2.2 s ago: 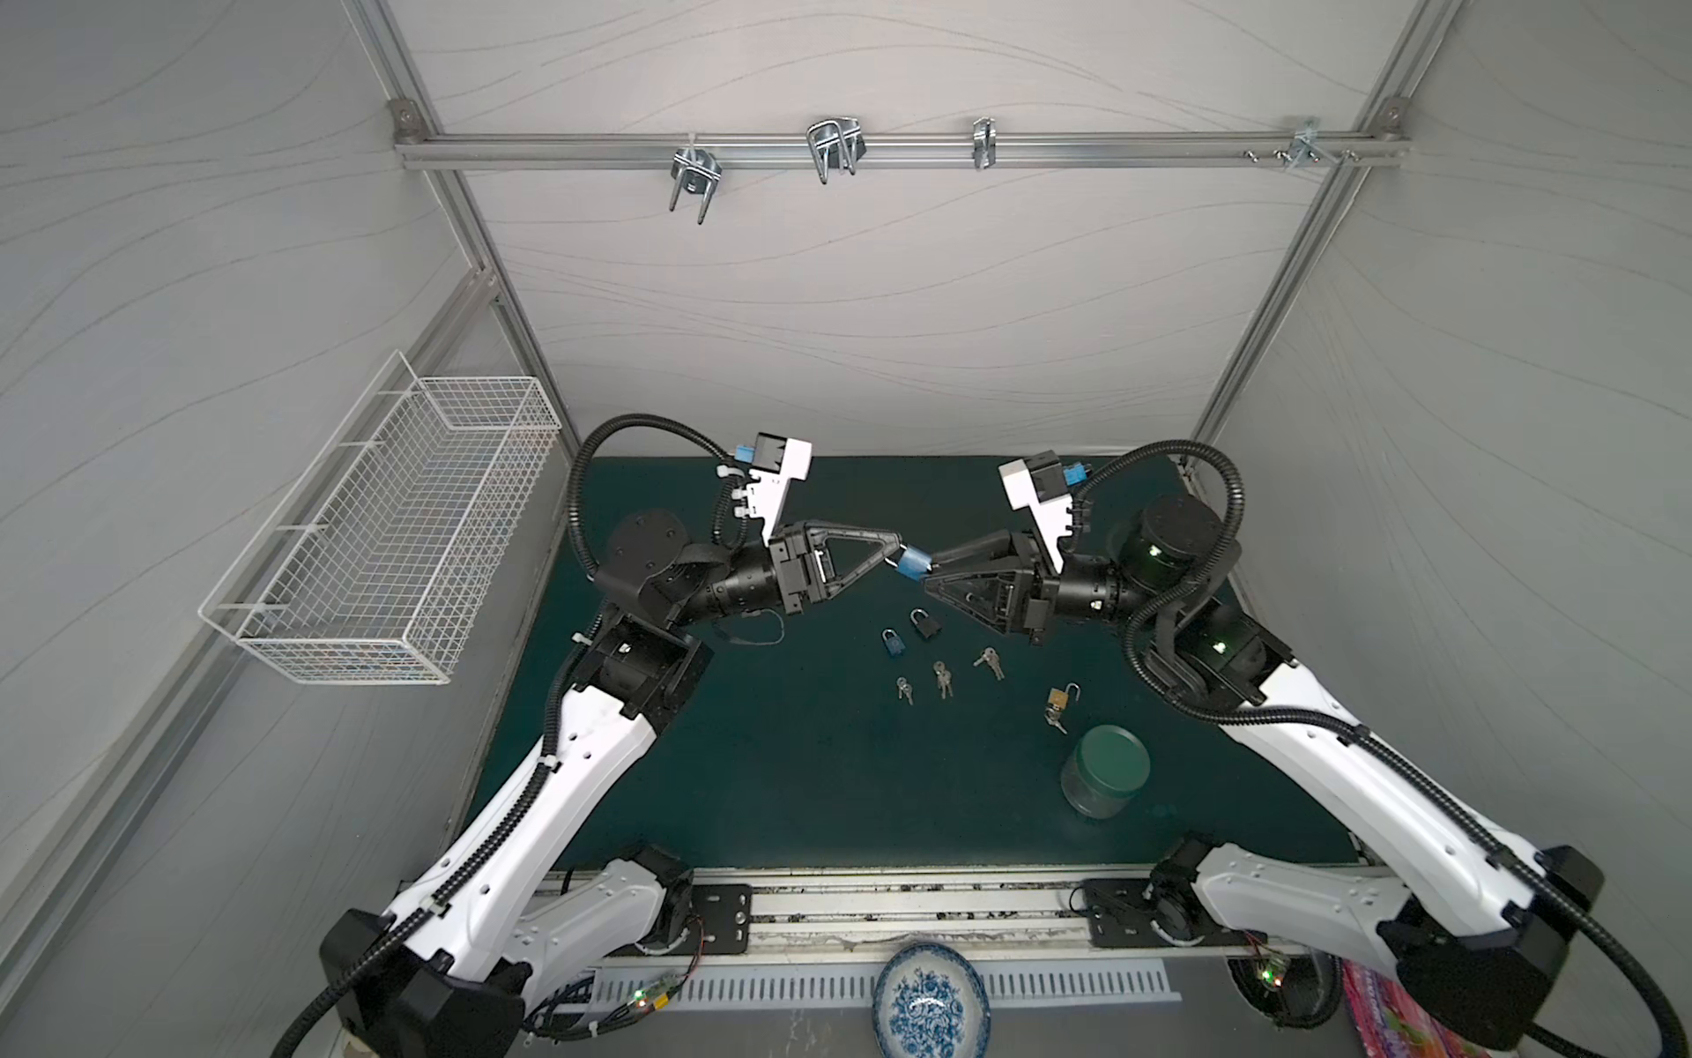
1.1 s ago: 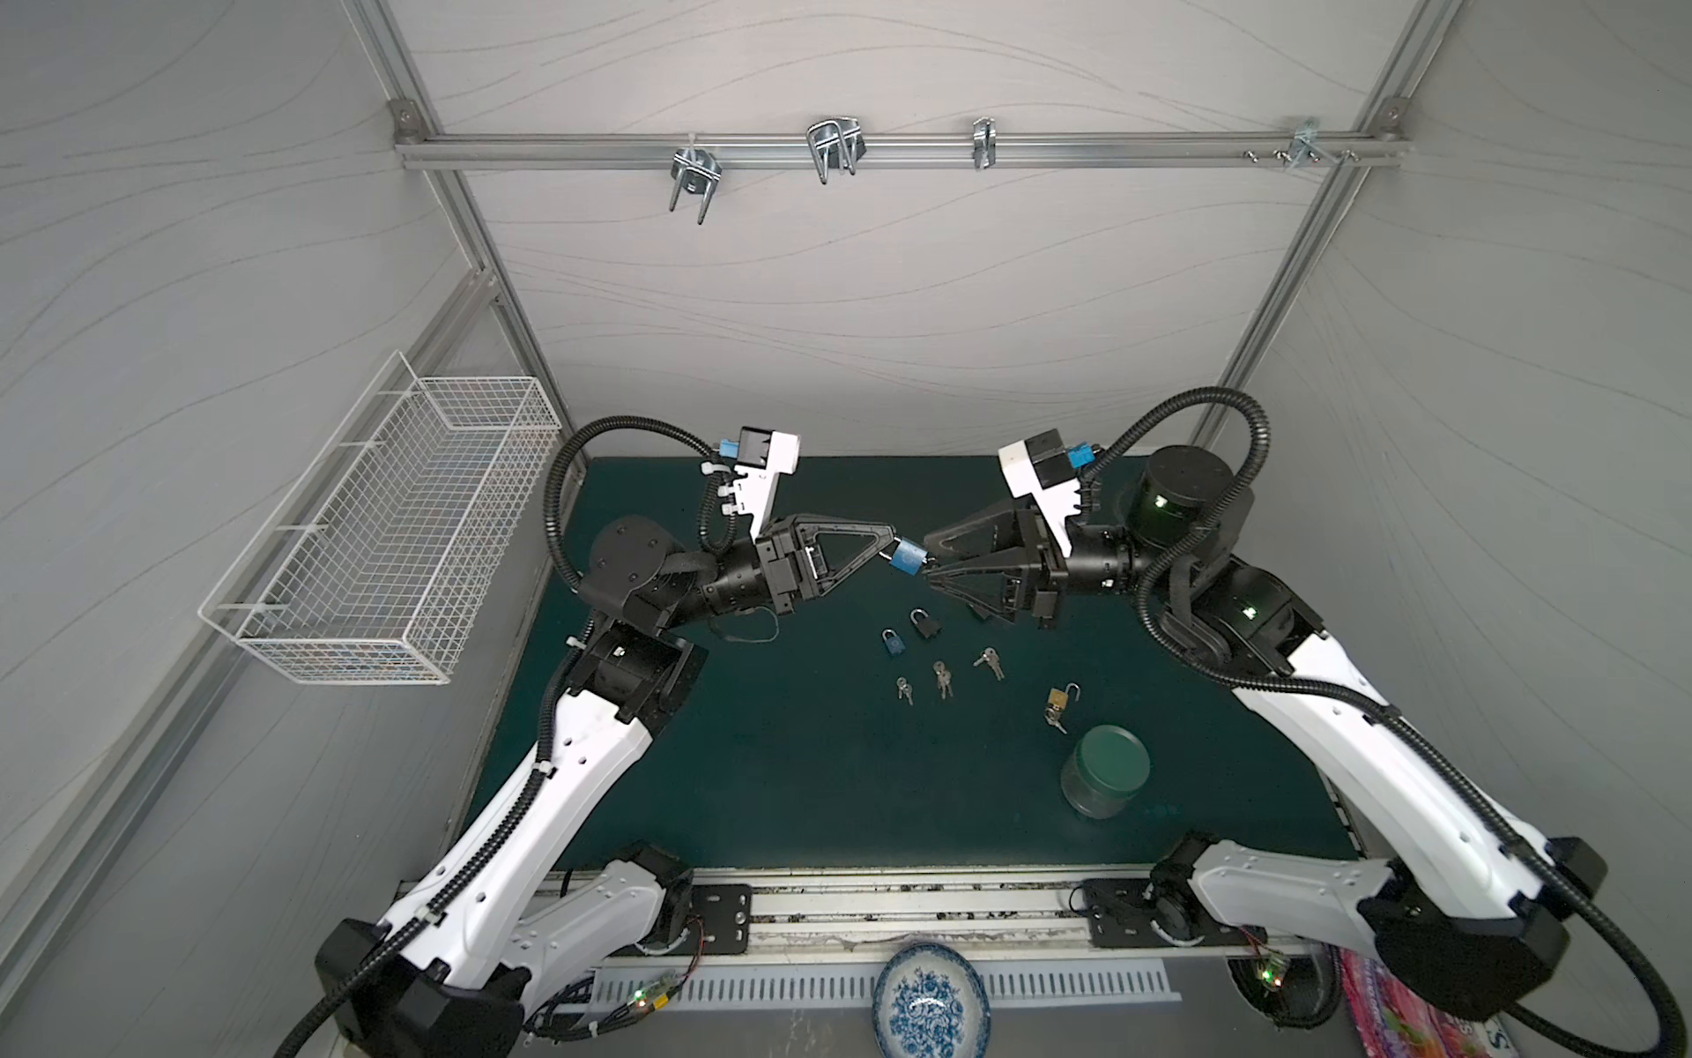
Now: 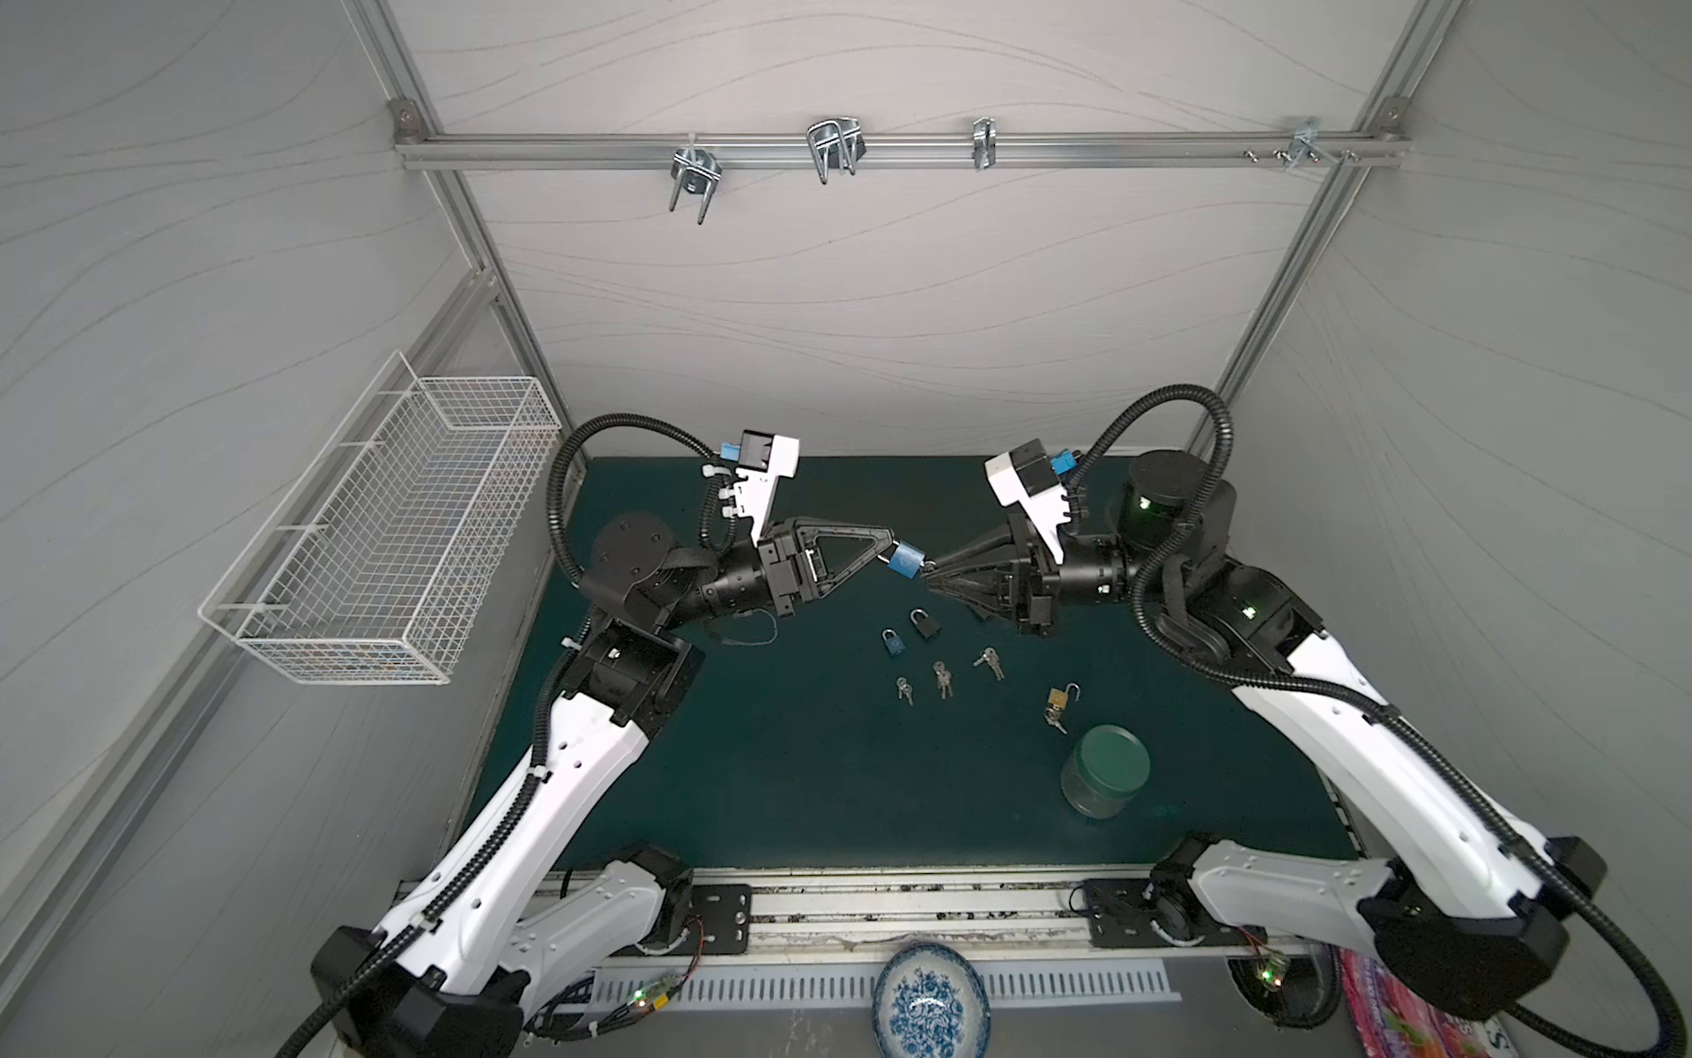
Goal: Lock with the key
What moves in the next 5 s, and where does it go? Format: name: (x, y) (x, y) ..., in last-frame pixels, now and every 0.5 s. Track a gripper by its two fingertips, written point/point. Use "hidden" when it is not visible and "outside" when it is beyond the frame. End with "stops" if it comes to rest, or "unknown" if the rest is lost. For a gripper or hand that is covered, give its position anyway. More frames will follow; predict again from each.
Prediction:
blue padlock: (901, 558) (904, 569) (907, 582) (873, 600) (839, 618) (805, 641) (765, 661) (753, 662) (752, 661) (758, 660) (804, 650)
small silver key: (923, 571) (928, 582) (933, 595) (919, 622) (905, 648) (888, 671) (866, 687) (849, 697) (848, 705) (857, 712) (859, 714)
left gripper: (894, 532)/(894, 540) (899, 542)/(899, 550) (901, 555)/(901, 561) (868, 578)/(868, 585) (835, 601)/(835, 610) (802, 628)/(802, 639) (760, 650)/(760, 661) (747, 652)/(747, 662) (745, 651)/(745, 661) (751, 649)/(751, 660) (800, 637)/(800, 647)
right gripper: (920, 569)/(920, 577) (928, 579)/(928, 587) (931, 590)/(931, 598) (918, 618)/(918, 626) (906, 647)/(906, 654) (892, 671)/(892, 678) (871, 685)/(871, 692) (854, 693)/(854, 701) (849, 698)/(852, 708) (861, 695)/(864, 713) (897, 677)/(903, 700)

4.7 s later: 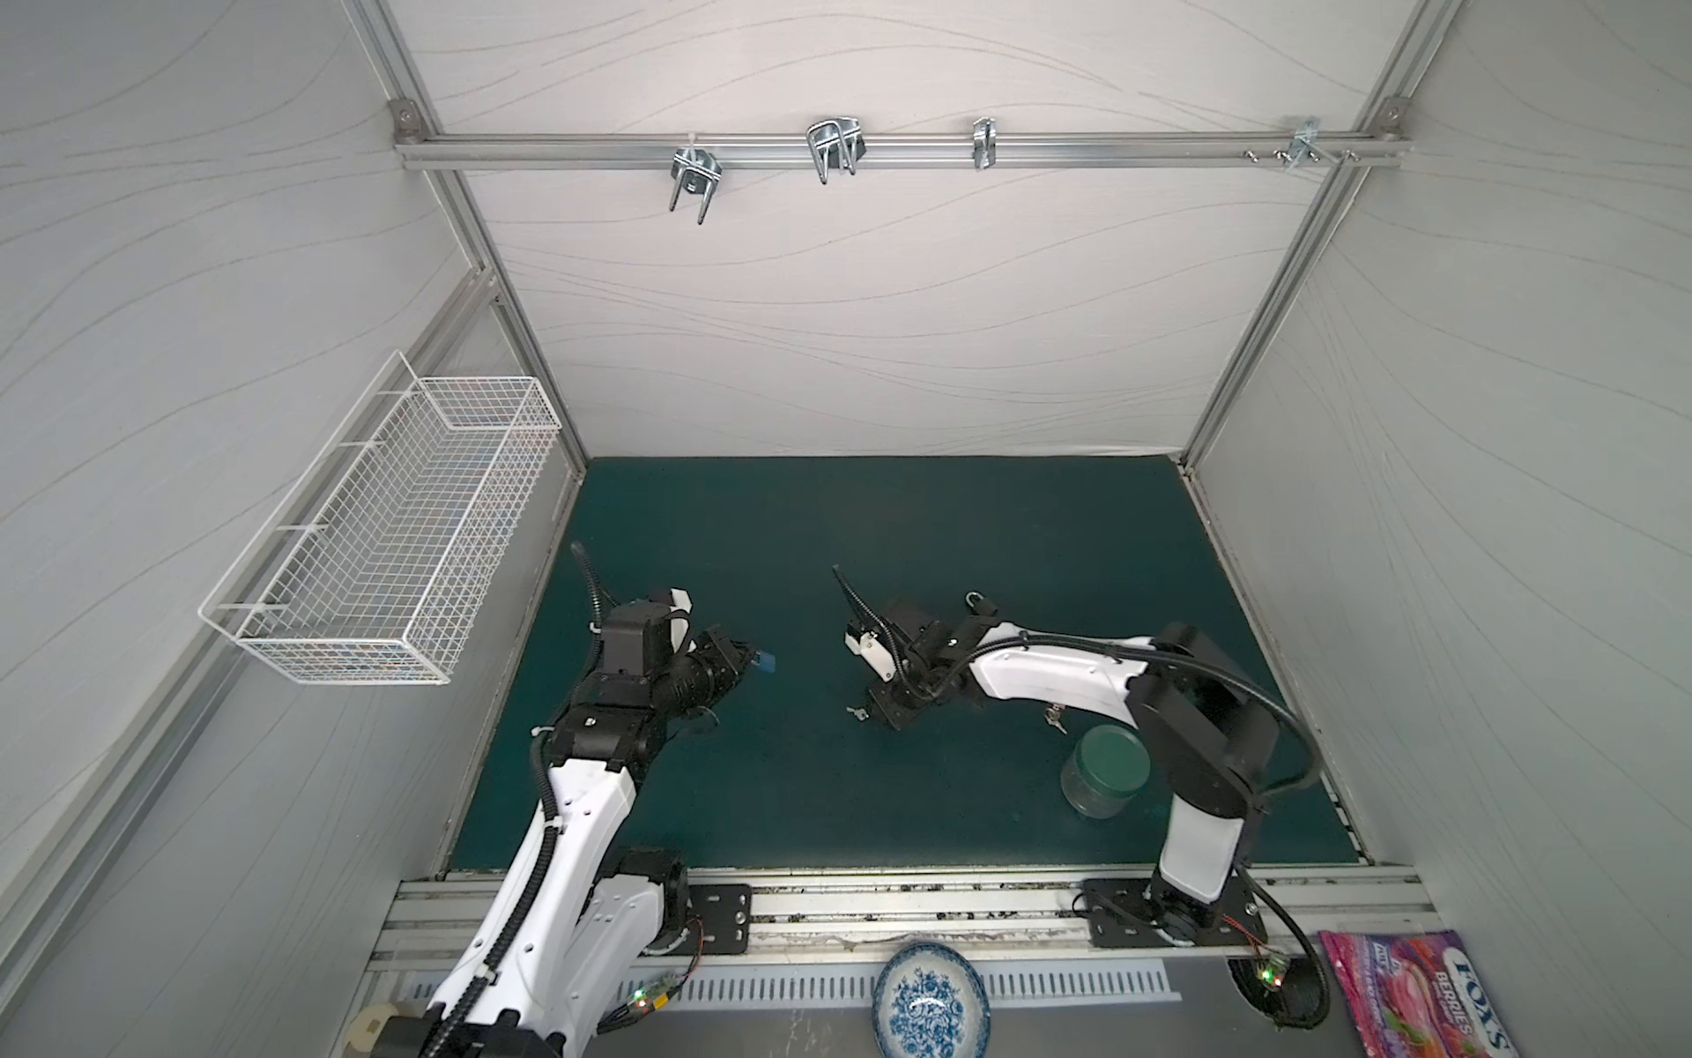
blue padlock: (761, 659) (841, 643) (912, 635) (933, 642) (933, 640) (932, 641) (931, 642) (912, 651) hidden hidden hidden
left gripper: (756, 648)/(756, 659) (837, 628)/(837, 637) (909, 619)/(909, 627) (933, 626)/(933, 634) (926, 623)/(925, 633) (896, 617)/(895, 635) (867, 611)/(865, 636) (828, 648)/(825, 677) (780, 656)/(785, 685) (762, 656)/(772, 687) (763, 654)/(774, 684)
right gripper: (870, 690)/(870, 714) (921, 665)/(931, 688) (936, 669)/(947, 685) (933, 658)/(945, 674) (931, 649)/(938, 664) (933, 650)/(937, 664) (935, 652)/(936, 664) (915, 656)/(915, 667) (859, 659)/(862, 669) (842, 656)/(849, 668) (837, 654)/(849, 673)

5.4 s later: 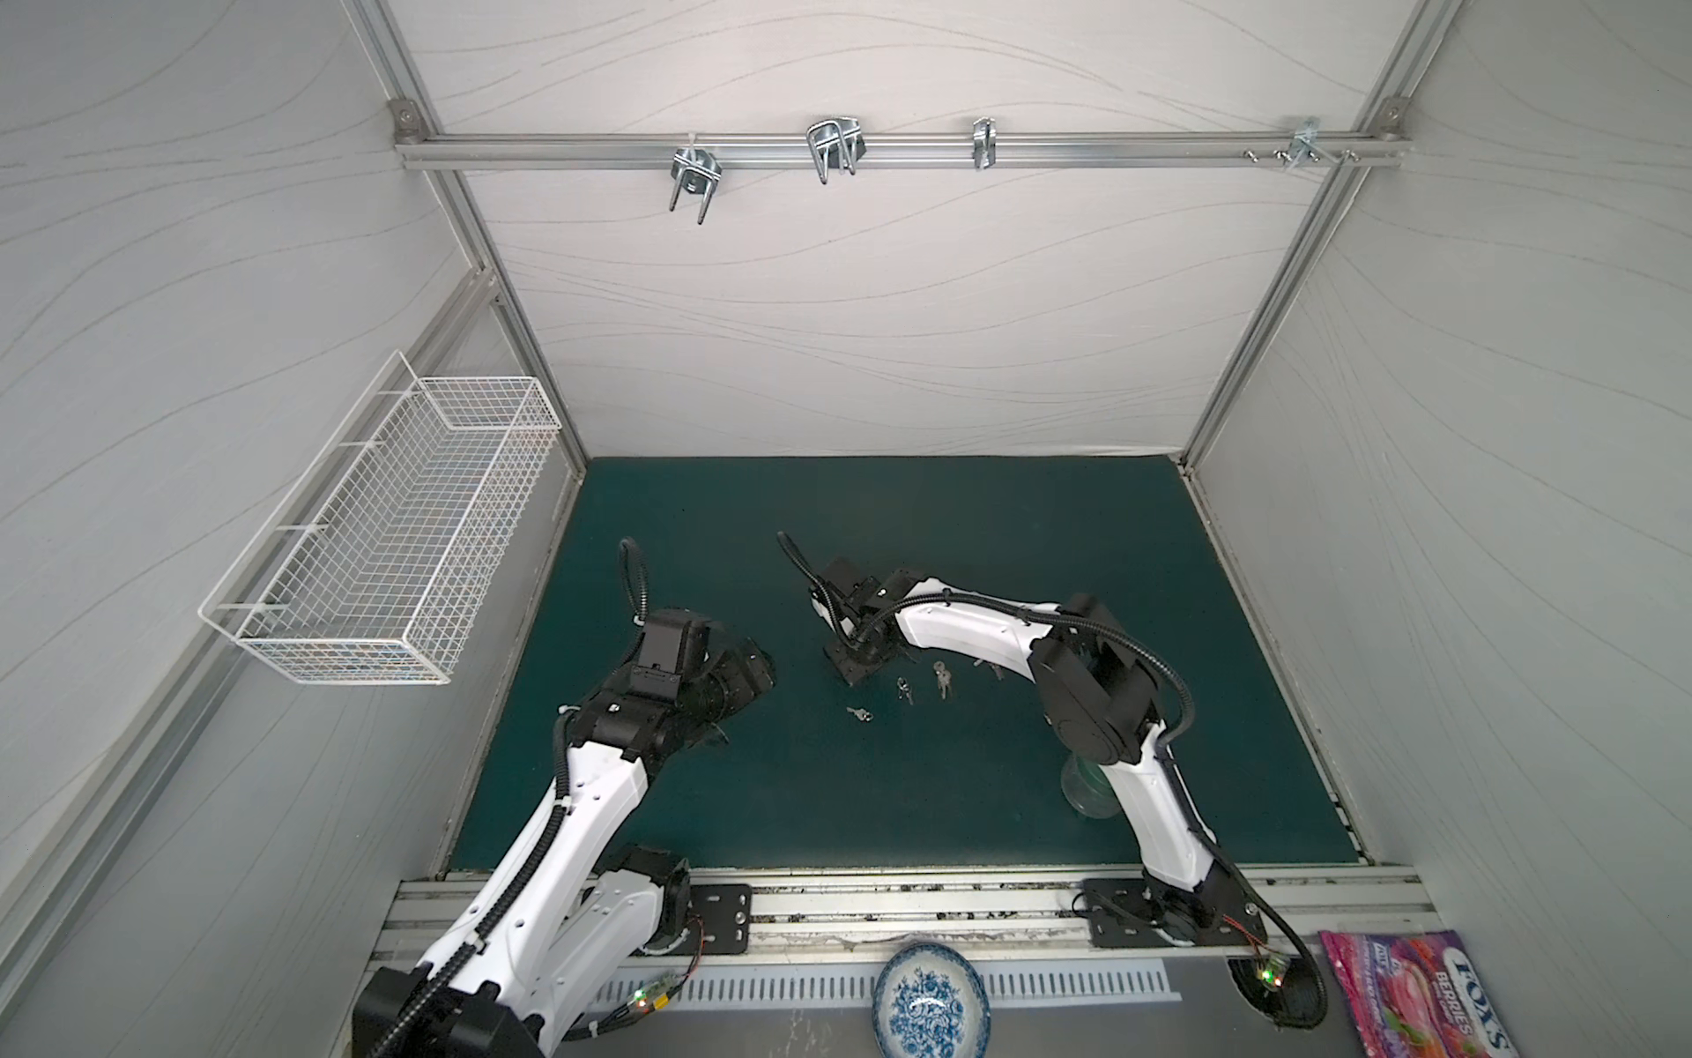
left gripper: (764, 653)/(775, 682) (812, 650)/(817, 679) (912, 674)/(907, 701) (937, 680)/(928, 710) (947, 677)/(939, 712) (939, 675)/(932, 709) (937, 674)/(929, 709) (940, 679)/(931, 713) (948, 689)/(939, 721) (945, 686)/(937, 718) (925, 668)/(920, 698)
right gripper: (833, 653)/(849, 677) (901, 646)/(914, 674) (1036, 659)/(1050, 685) (1040, 677)/(1062, 694) (1044, 690)/(1071, 701) (1044, 688)/(1068, 701) (1043, 681)/(1067, 693) (1042, 678)/(1066, 688) (1043, 688)/(1067, 698) (1045, 694)/(1064, 701) (1038, 691)/(1050, 696)

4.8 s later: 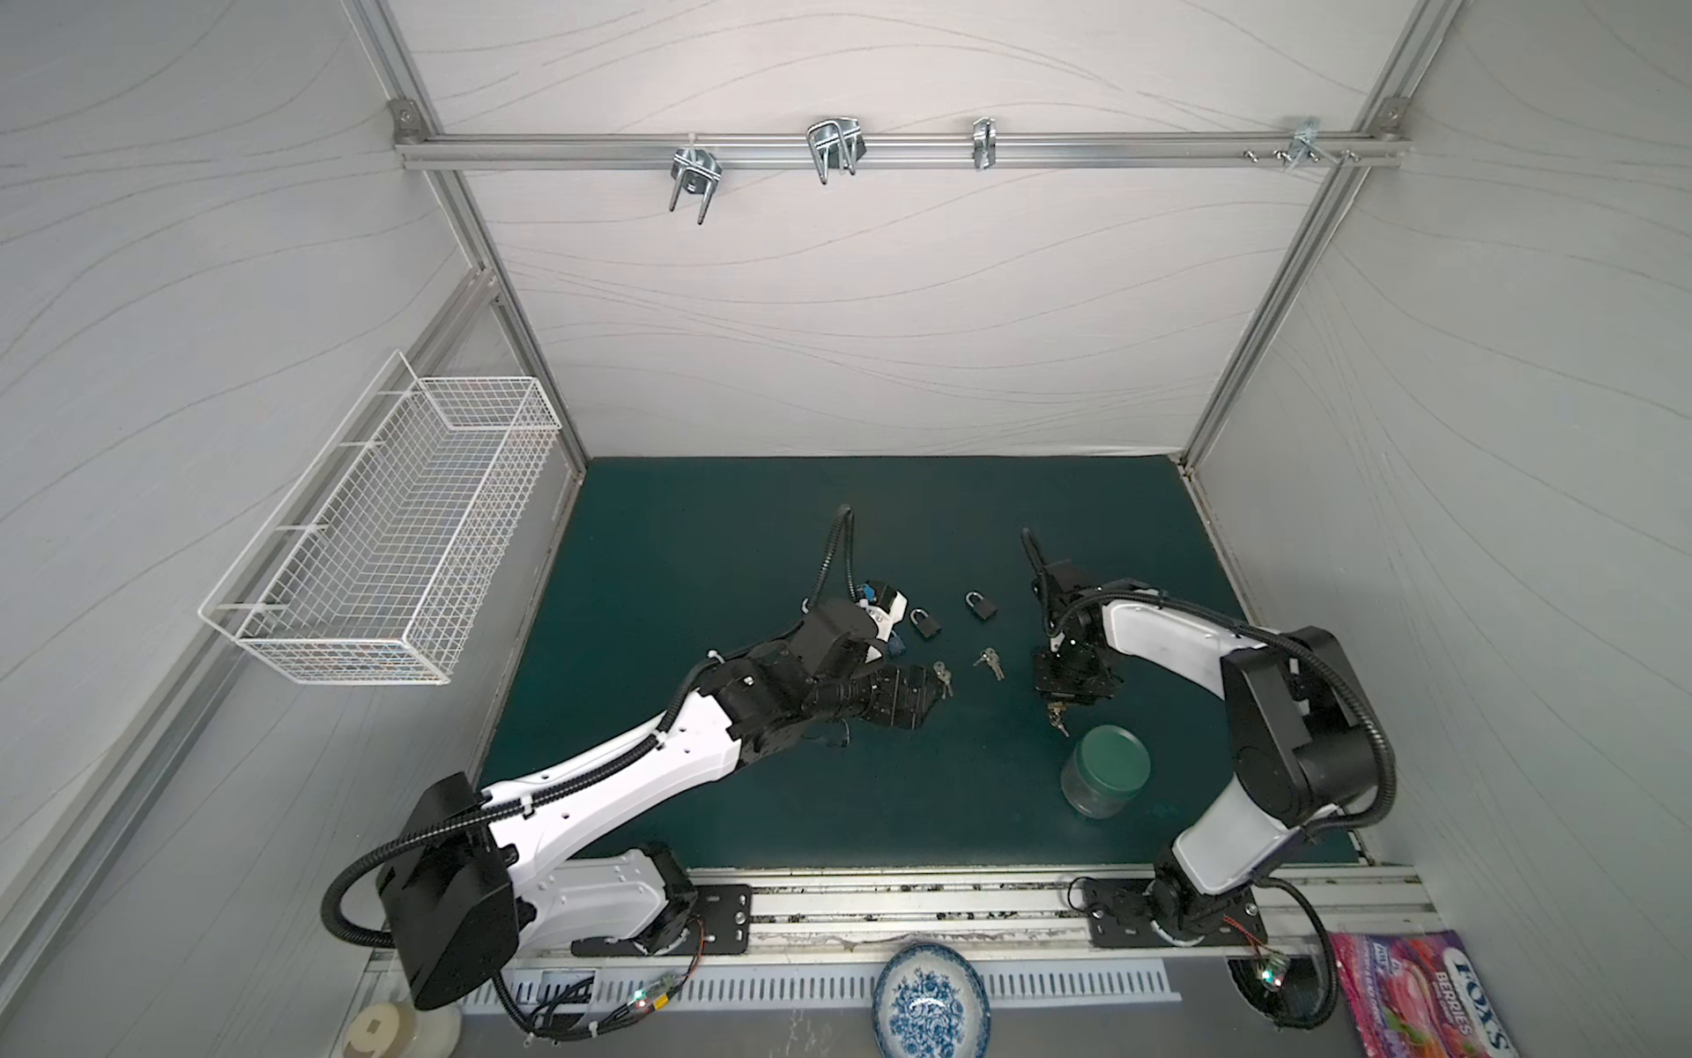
brass padlock: (1055, 696) (1028, 684) (978, 672) (941, 641) (936, 608) (923, 609) (922, 611) (920, 611) (919, 608) (905, 573) (907, 571)
bunch of keys on a ring: (1057, 722) (1030, 713) (981, 699) (944, 675) (944, 643) (930, 648) (925, 650) (923, 649) (926, 652) (917, 614) (916, 615)
left gripper: (941, 680)/(933, 714) (904, 652)/(901, 675) (898, 633)/(895, 649) (883, 606)/(883, 619) (875, 574)/(875, 582) (907, 568)/(907, 573) (933, 587)/(933, 592) (927, 584)/(927, 592) (918, 573)/(918, 581) (903, 535)/(903, 543) (908, 530)/(908, 538)
right gripper: (1047, 696)/(1060, 701) (1022, 684)/(1032, 690) (970, 672)/(975, 683) (935, 644)/(938, 654) (928, 616)/(931, 627) (915, 612)/(920, 625) (915, 616)/(920, 630) (912, 613)/(919, 630) (919, 592)/(934, 623) (935, 559)/(934, 592) (918, 552)/(921, 583)

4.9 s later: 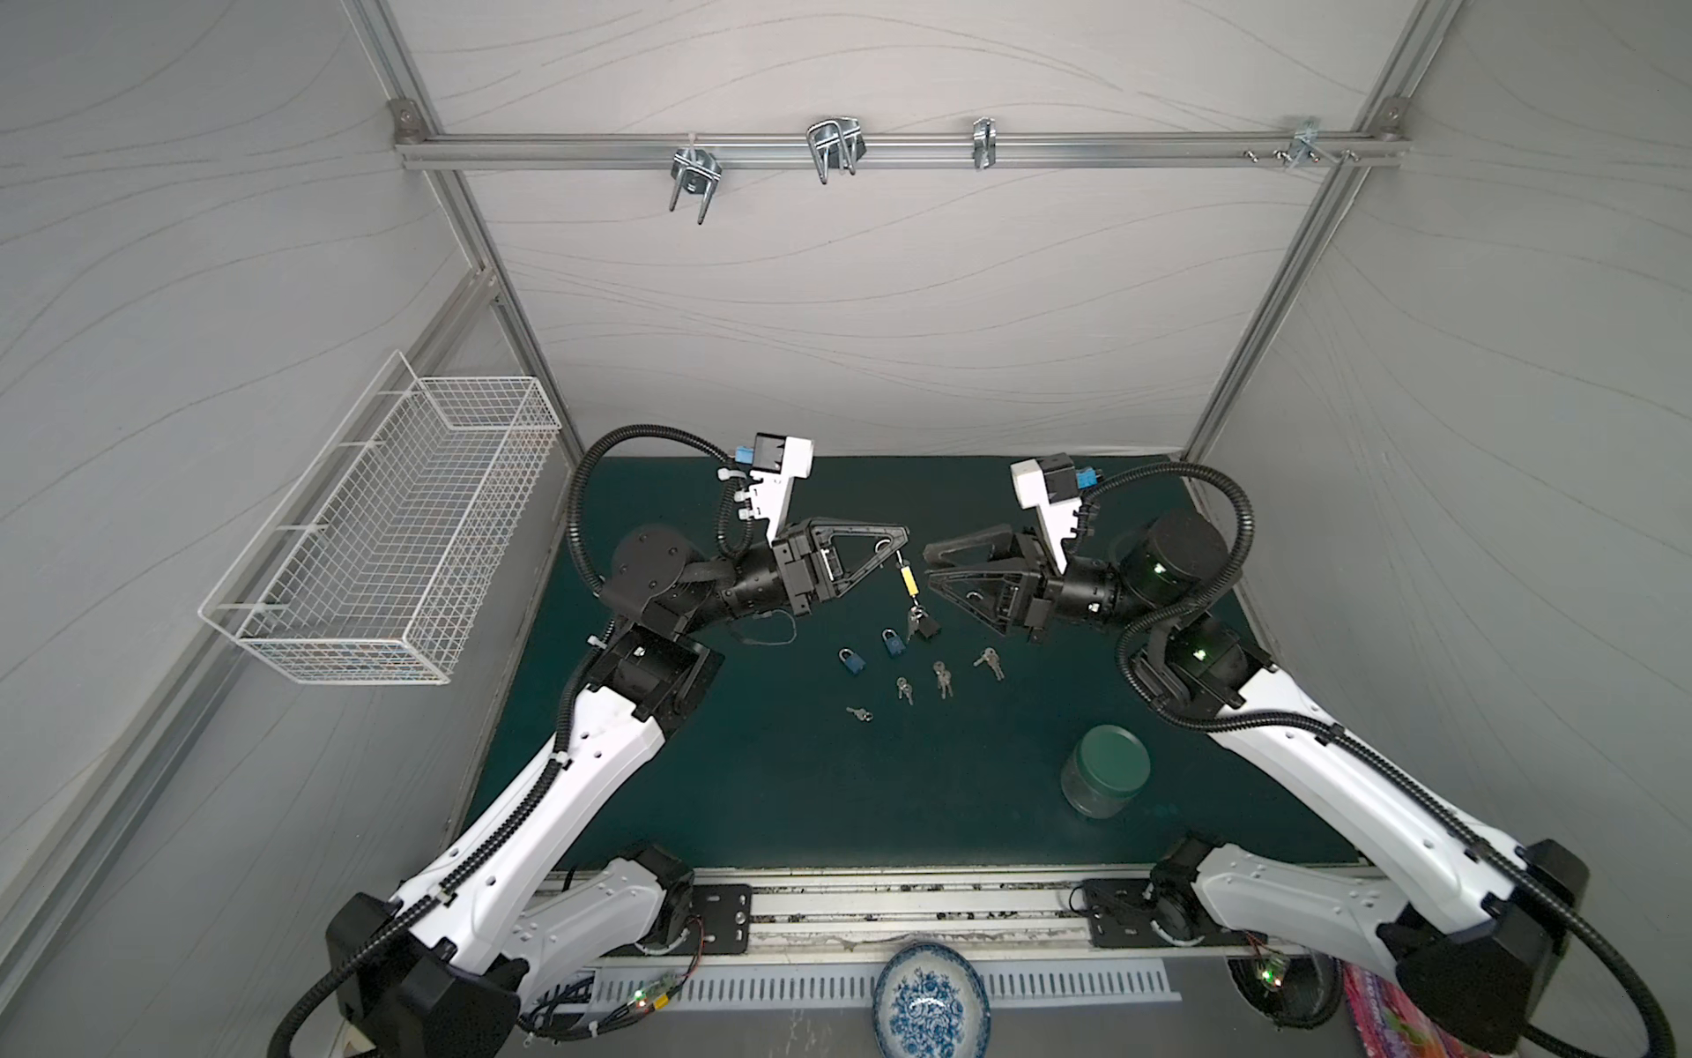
right gripper: (923, 550)/(925, 582) (904, 560)/(907, 586) (900, 570)/(895, 592) (897, 574)/(889, 600) (901, 574)/(893, 600) (892, 574)/(889, 592) (902, 575)/(899, 588) (905, 588)/(904, 603) stops

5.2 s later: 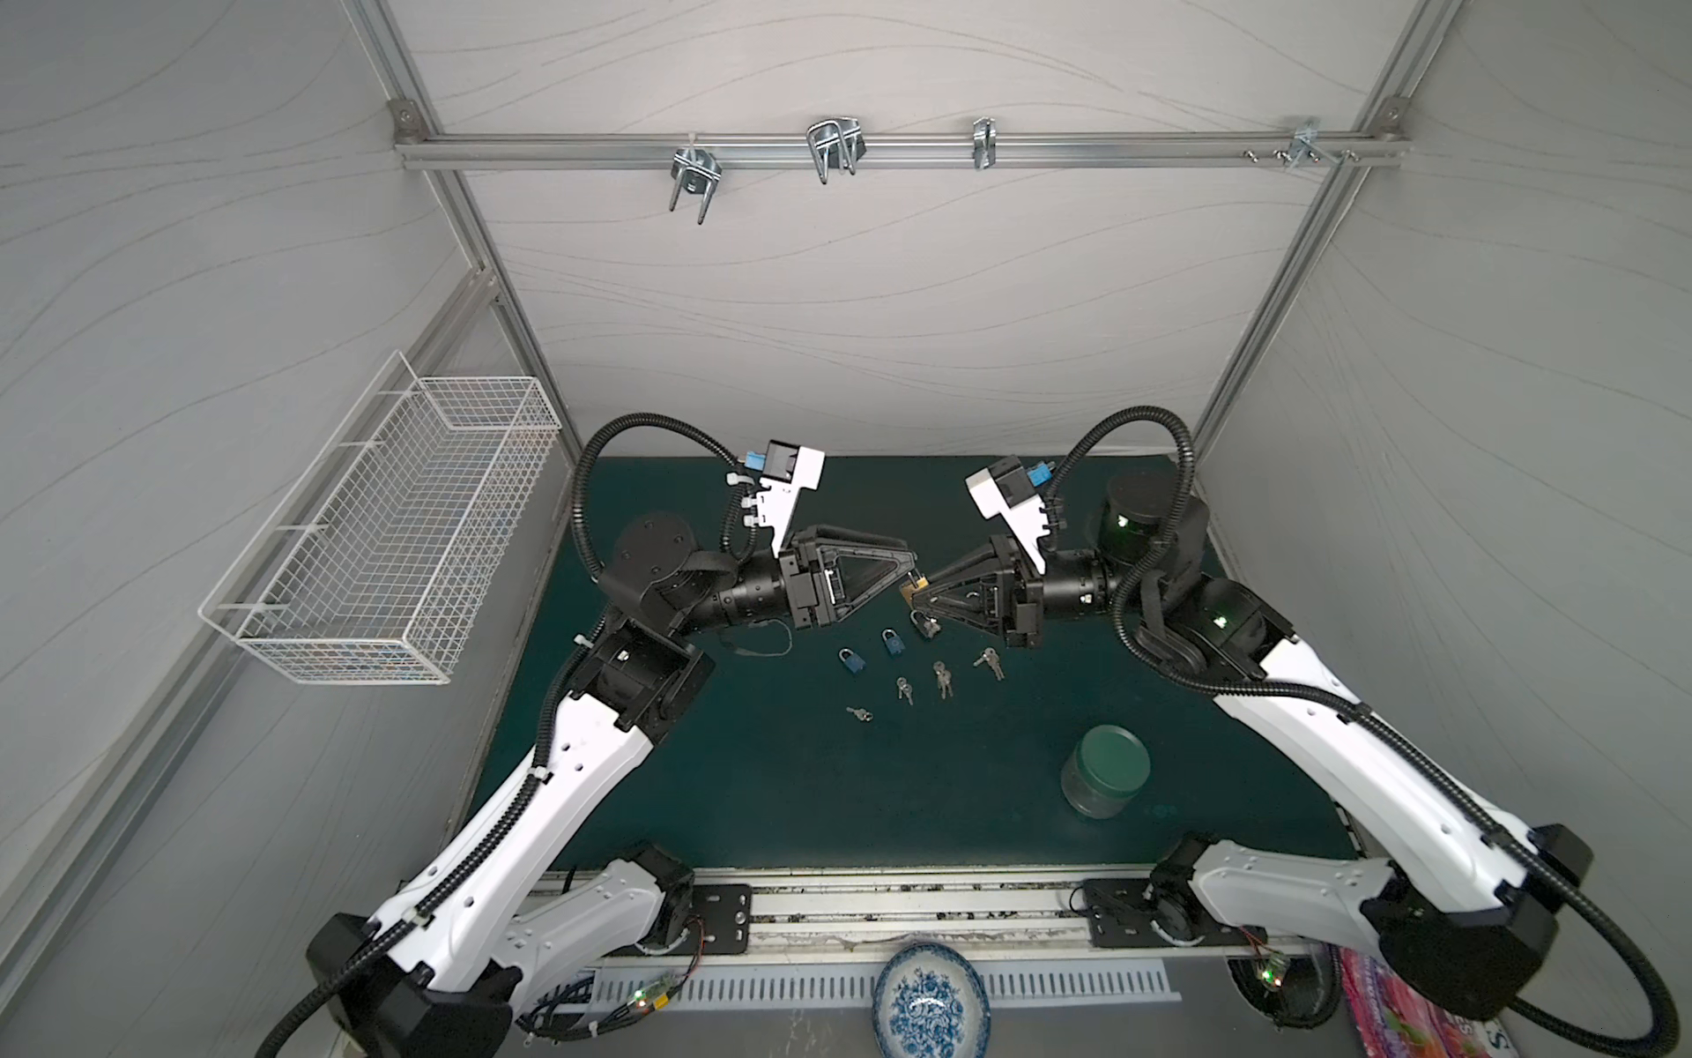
brass padlock: (912, 582) (914, 572) (915, 570) (915, 568) (915, 566) (915, 564) (911, 570) (905, 574) (891, 554) stops
bunch of keys on a ring: (925, 619) (928, 614) (930, 611) (931, 608) (933, 605) (933, 598) (930, 602) (926, 603) (913, 581) (920, 575) (920, 569)
left gripper: (912, 548)/(917, 561) (914, 548)/(917, 556) (914, 546)/(917, 554) (913, 544)/(916, 552) (912, 542)/(915, 550) (910, 537)/(912, 545) (904, 548)/(905, 556) (896, 555)/(896, 563) (878, 536)/(878, 544) (877, 527)/(878, 535) (875, 521)/(878, 529)
right gripper: (912, 587)/(912, 603) (914, 578)/(914, 594) (916, 575)/(916, 591) (917, 573)/(917, 589) (917, 571)/(917, 587) (917, 566)/(917, 585) (913, 572)/(915, 590) (911, 575)/(914, 595) (921, 564)/(925, 595) stops

